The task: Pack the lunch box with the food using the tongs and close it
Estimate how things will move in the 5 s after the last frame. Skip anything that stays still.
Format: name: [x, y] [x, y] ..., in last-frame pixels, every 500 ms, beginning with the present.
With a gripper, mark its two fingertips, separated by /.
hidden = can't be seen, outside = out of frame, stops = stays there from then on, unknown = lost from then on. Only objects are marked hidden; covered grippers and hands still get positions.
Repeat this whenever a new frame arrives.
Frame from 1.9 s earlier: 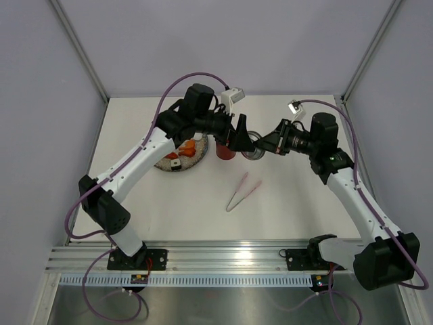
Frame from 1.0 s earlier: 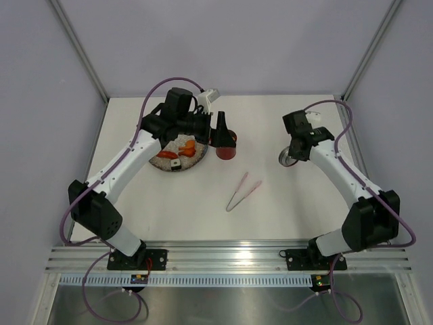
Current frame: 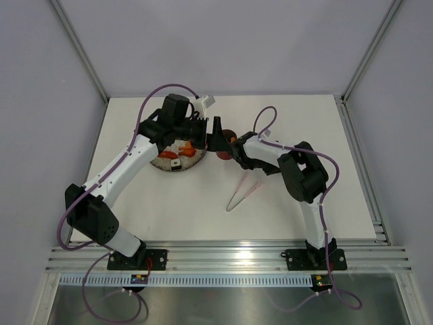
red lid with metal underside: hidden hidden [313, 177] [313, 177] [311, 180] [289, 160] [267, 142] [256, 135] [255, 136] [254, 138] [252, 139]
robot's left gripper: [215, 146]/[231, 149] [215, 146]/[231, 149] [215, 148]/[230, 151] [214, 150]/[229, 153] [214, 152]/[229, 155] [212, 149]/[227, 152] [217, 148]/[231, 151] [215, 140]/[226, 140] [226, 131]/[234, 130] [239, 134]/[248, 134] [240, 137]/[249, 137]
robot's right gripper: [285, 169]/[294, 165] [277, 174]/[288, 169] [291, 163]/[305, 165] [296, 171]/[308, 175] [301, 176]/[303, 177] [290, 162]/[290, 162] [262, 137]/[262, 137] [261, 128]/[261, 128] [262, 129]/[262, 129] [258, 134]/[258, 134] [255, 136]/[255, 136]

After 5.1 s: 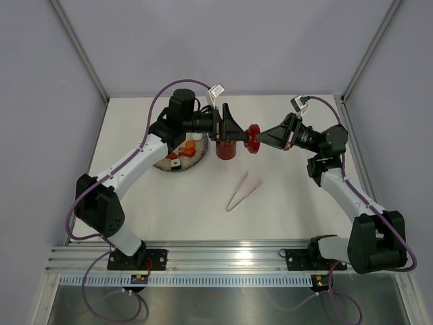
red lid with metal underside: [252, 139] [252, 139] [252, 139] [249, 139] [243, 139] [236, 138] [230, 136] [225, 135] [225, 135] [222, 135] [218, 133]
robot's left gripper: [240, 138]/[250, 138] [246, 139]/[253, 138] [247, 139]/[250, 138] [245, 140]/[250, 140] [240, 143]/[247, 144] [227, 136]/[237, 137] [225, 133]/[236, 134] [219, 135]/[230, 135] [219, 135]/[229, 135] [217, 133]/[227, 133] [210, 131]/[221, 131]
robot's right gripper: [255, 136]/[255, 136] [254, 137]/[254, 137] [254, 136]/[254, 136] [253, 138]/[253, 138] [254, 132]/[257, 135] [277, 134]/[294, 143] [279, 142]/[297, 152] [279, 143]/[296, 153] [278, 144]/[295, 153] [253, 134]/[264, 145] [239, 116]/[244, 128]

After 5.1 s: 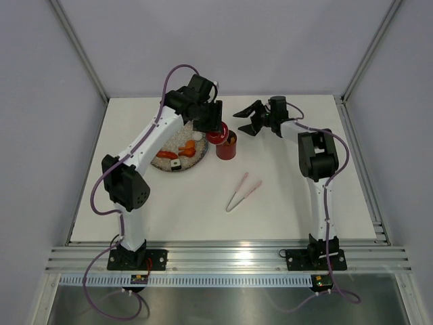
red cylindrical lunch box: [226, 145] [222, 152] [220, 156] [220, 156] [220, 156] [220, 156] [221, 155] [221, 155] [220, 155] [220, 158] [218, 161]
red lid with metal underside: [217, 133] [215, 133] [212, 139] [219, 141] [220, 146] [220, 149] [221, 149] [221, 149] [220, 149] [220, 151] [217, 154]
robot's left gripper: [210, 131]/[221, 131] [208, 131]/[219, 131] [205, 136]/[216, 137] [213, 138]/[224, 140] [213, 143]/[224, 146] [214, 146]/[225, 148] [215, 146]/[225, 148] [215, 146]/[225, 148] [215, 146]/[225, 148] [214, 148]/[225, 150] [210, 152]/[221, 155]
robot's right gripper: [234, 116]/[239, 129] [219, 130]/[221, 143] [223, 130]/[226, 143] [261, 122]/[270, 135] [272, 132]/[283, 144] [273, 138]/[286, 151] [270, 142]/[282, 153] [248, 140]/[248, 140] [224, 141]/[224, 141] [221, 145]/[221, 145] [222, 153]/[222, 153]

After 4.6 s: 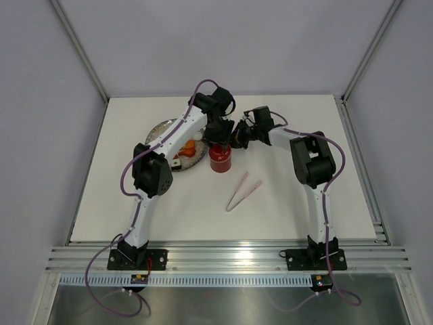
red cylindrical lunch box: [220, 158] [218, 162] [215, 165] [212, 170] stops
red lid with metal underside: [220, 152] [216, 155] [214, 158] [214, 159] [211, 161] [208, 163] [209, 164] [211, 164] stops
robot's left gripper: [214, 148]/[224, 150] [209, 153]/[220, 156] [208, 155]/[219, 158] [208, 154]/[219, 157] [202, 159]/[213, 162] [202, 159]/[213, 162] [205, 160]/[215, 164] [206, 160]/[217, 164] [207, 160]/[217, 164] [207, 159]/[218, 163] [205, 156]/[224, 163]
robot's right gripper: [221, 146]/[221, 146] [223, 156]/[223, 156] [227, 158]/[227, 158] [218, 159]/[218, 159] [221, 166]/[221, 166] [223, 168]/[223, 168] [224, 170]/[224, 170] [225, 171]/[225, 171] [225, 171]/[225, 171] stops

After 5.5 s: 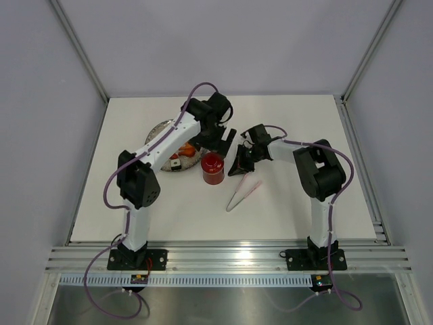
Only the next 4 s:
robot's left gripper: [201, 150]/[223, 159] [209, 155]/[209, 155] [216, 156]/[216, 156] [216, 155]/[216, 155] [215, 146]/[215, 146] [213, 152]/[213, 152] [212, 147]/[212, 147] [208, 148]/[208, 148] [157, 144]/[185, 148]
robot's right gripper: [230, 174]/[230, 174] [241, 166]/[241, 166] [245, 167]/[246, 167] [247, 167]/[247, 167] [248, 166]/[248, 166] [249, 164]/[249, 164] [252, 164]/[253, 164] [256, 162]/[268, 165] [291, 153]/[315, 161]

